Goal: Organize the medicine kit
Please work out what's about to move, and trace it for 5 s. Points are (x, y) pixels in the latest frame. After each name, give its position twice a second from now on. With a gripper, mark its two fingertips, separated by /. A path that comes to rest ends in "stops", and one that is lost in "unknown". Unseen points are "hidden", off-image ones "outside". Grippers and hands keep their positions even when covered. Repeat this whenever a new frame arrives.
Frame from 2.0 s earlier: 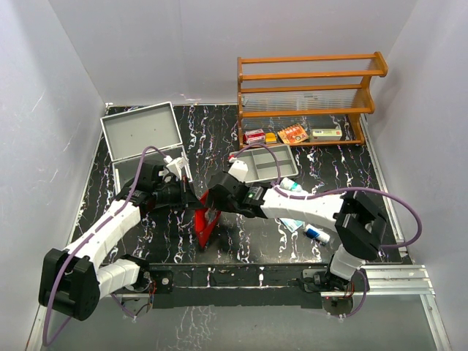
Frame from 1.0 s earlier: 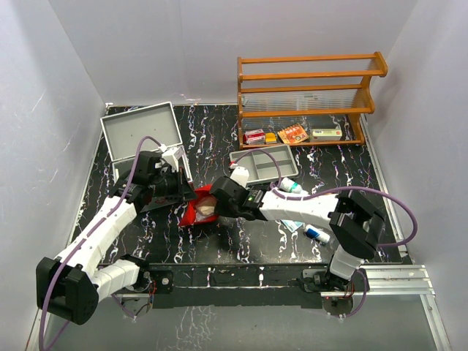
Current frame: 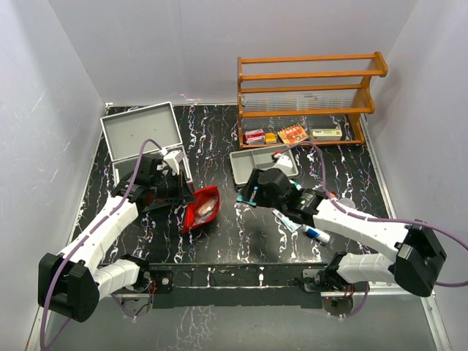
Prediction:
red fabric pouch: (201, 209) (202, 209) (202, 209) (203, 209) (203, 210) (204, 211) (209, 208) (210, 205) (212, 201) (213, 192) (214, 187)
beige bandage pack: (205, 208) (205, 208) (206, 208) (207, 208) (208, 209) (209, 211) (214, 208) (215, 206) (215, 203) (218, 192) (219, 186)
clear teal sachet: hidden (263, 200) (263, 200) (263, 200) (262, 199) (263, 201) (240, 192) (216, 209) (212, 198) stops
robot's left gripper: (196, 199)/(196, 199) (196, 199)/(196, 199) (197, 199)/(197, 199) (198, 199)/(198, 199) (199, 199)/(199, 199) (200, 201)/(200, 201) (204, 198)/(204, 198) (205, 196)/(205, 196) (206, 193)/(206, 193) (206, 183)/(206, 183) (205, 177)/(205, 177)
robot's right gripper: (243, 191)/(257, 194) (259, 188)/(268, 189) (254, 193)/(262, 193) (257, 194)/(262, 194) (258, 192)/(260, 191) (262, 200)/(263, 200) (237, 193)/(238, 193) (212, 209)/(213, 209) (209, 192)/(209, 193) (210, 189)/(210, 189) (207, 194)/(210, 196)

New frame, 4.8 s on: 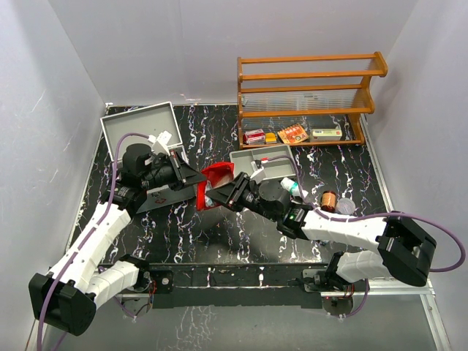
red fabric pouch: (214, 186) (213, 187) (212, 188) (211, 189) (211, 189) (211, 191) (209, 195) (209, 210) stops
beige bandage pack: (219, 186) (218, 187) (217, 189) hidden hidden (216, 195) (216, 197) (216, 211) stops
clear teal sachet: (210, 196) (210, 193) (209, 196) hidden (208, 200) (208, 200) (208, 202) (206, 217) stops
robot's left gripper: (206, 177)/(206, 177) (205, 178)/(205, 178) (205, 180)/(205, 180) (206, 181)/(206, 181) (206, 181)/(206, 181) (206, 183)/(206, 183) (205, 186)/(205, 186) (204, 200)/(204, 200) stops
robot's right gripper: (208, 193)/(209, 194) (213, 188)/(218, 192) (216, 190)/(221, 191) (208, 197)/(209, 197) (202, 197)/(204, 197) (212, 188)/(216, 188) (222, 194)/(226, 195) (230, 192)/(238, 192) (281, 198)/(296, 203) (284, 220)/(294, 219) (281, 220)/(287, 219)

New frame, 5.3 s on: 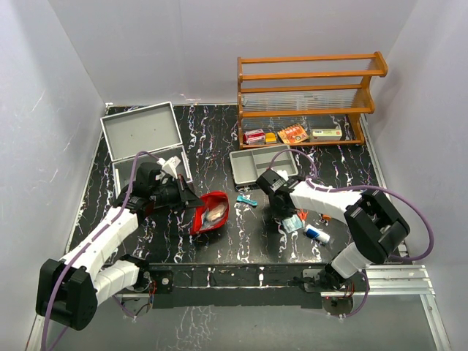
red fabric pouch: (211, 212) (210, 213) (210, 213) (210, 213) (210, 213) (213, 206) (213, 200) stops
beige bandage pack: (216, 212) (216, 213) (216, 213) (216, 213) (217, 212) (219, 206) (218, 203) (218, 201) (217, 199) (217, 201) hidden
clear teal sachet: (206, 218) (206, 218) (206, 219) (206, 219) (206, 218) (208, 213) (210, 208) (210, 207) (209, 206) (209, 207) hidden
flat white and light-blue packet: (290, 219) (278, 220) (273, 221) (272, 220) (262, 216) (239, 190) (217, 189) stops
robot's left gripper: (204, 203)/(204, 203) (204, 203)/(204, 203) (204, 203)/(204, 203) (204, 204)/(204, 204) (204, 203)/(204, 203) (206, 197)/(206, 197) (206, 190)/(206, 190) stops
robot's right gripper: (281, 218)/(281, 218) (270, 216)/(270, 216) (264, 220)/(270, 219) (266, 218)/(266, 218) (257, 208)/(257, 208) (234, 187)/(234, 187) (219, 190)/(219, 190) (217, 190)/(217, 190) (218, 189)/(218, 189) (221, 189)/(221, 189) (216, 185)/(216, 185)

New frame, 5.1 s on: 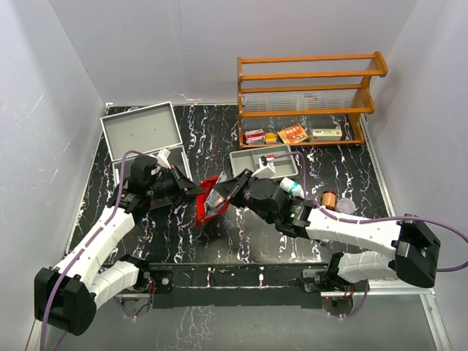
red fabric pouch: (212, 200) (212, 200) (212, 200) (212, 200) (210, 201) (208, 203) (209, 206) (210, 208) stops
flat white and light-blue packet: (216, 192) (215, 193) (214, 195) (213, 197) (213, 201) (211, 204) (211, 207) (212, 210) stops
robot's right gripper: (216, 185)/(216, 185) (212, 188)/(212, 188) (213, 192)/(213, 192) (213, 193)/(213, 193) (221, 201)/(226, 203) (218, 206)/(221, 207) (215, 209)/(215, 209) (211, 208)/(213, 209) (215, 205)/(216, 205) stops

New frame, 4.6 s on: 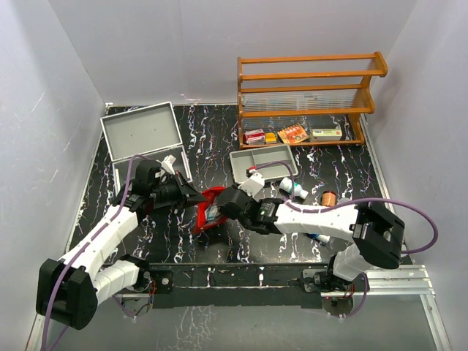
red fabric pouch: (210, 209) (208, 211) (208, 210) (208, 210) (207, 215) (206, 216) (205, 216) (204, 216) (202, 216) (206, 213) (212, 207)
clear teal sachet: hidden hidden (207, 219) (205, 220) (204, 225) (203, 226) (202, 226) (201, 226) (200, 226) (204, 222) (210, 217)
flat white and light-blue packet: (213, 211) (212, 213) (210, 210) (207, 210) (206, 214) (206, 215) (205, 215) (203, 215) (202, 215) (205, 211) (210, 207)
small blue wrapper strip: hidden hidden hidden (247, 200) (247, 200) (247, 200) (247, 201) (247, 201) (247, 201) (241, 200) (232, 198)
robot's left gripper: (206, 199)/(206, 199) (208, 197)/(208, 197) (204, 200)/(204, 200) (201, 202)/(201, 202) (201, 208)/(201, 208) (201, 208)/(201, 208) (201, 208)/(201, 208) (199, 208)/(199, 208) (197, 208)/(197, 208) (199, 205)/(199, 205) (204, 197)/(204, 197)
robot's right gripper: (220, 202)/(220, 202) (214, 204)/(214, 204) (213, 197)/(223, 201) (257, 192)/(273, 198) (289, 201)/(309, 208) (291, 212)/(311, 218) (276, 204)/(292, 205) (249, 204)/(263, 197) (243, 199)/(246, 197) (251, 198)/(251, 198) (233, 194)/(233, 194)

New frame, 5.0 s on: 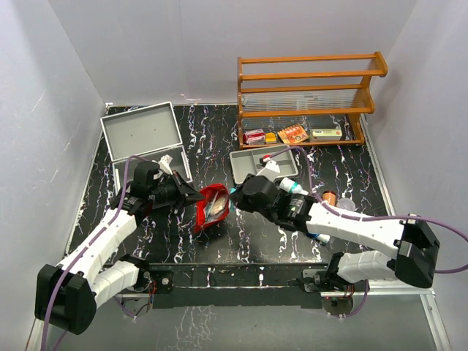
red fabric pouch: (212, 207) (211, 205) (211, 205) (209, 208) (208, 212) (206, 214) stops
beige bandage pack: (218, 206) (216, 205) (217, 206) (216, 209) (214, 212) (214, 214) stops
clear teal sachet: (211, 216) (211, 214) (211, 214) (208, 217) (206, 220) (205, 222) stops
small blue wrapper strip: (232, 198) (222, 201) (217, 205) (213, 207) (210, 209) stops
robot's left gripper: (204, 197)/(204, 197) (205, 194)/(205, 194) (205, 195)/(205, 195) (204, 199)/(204, 199) (201, 204)/(201, 204) stops
robot's right gripper: (232, 195)/(232, 195) (222, 198)/(223, 198) (218, 198)/(222, 200) (221, 189)/(227, 192) (274, 189)/(291, 196) (295, 200)/(316, 208) (295, 209)/(313, 215) (294, 214)/(305, 217) (291, 215)/(297, 217) (296, 214)/(307, 217) (296, 215)/(298, 215)

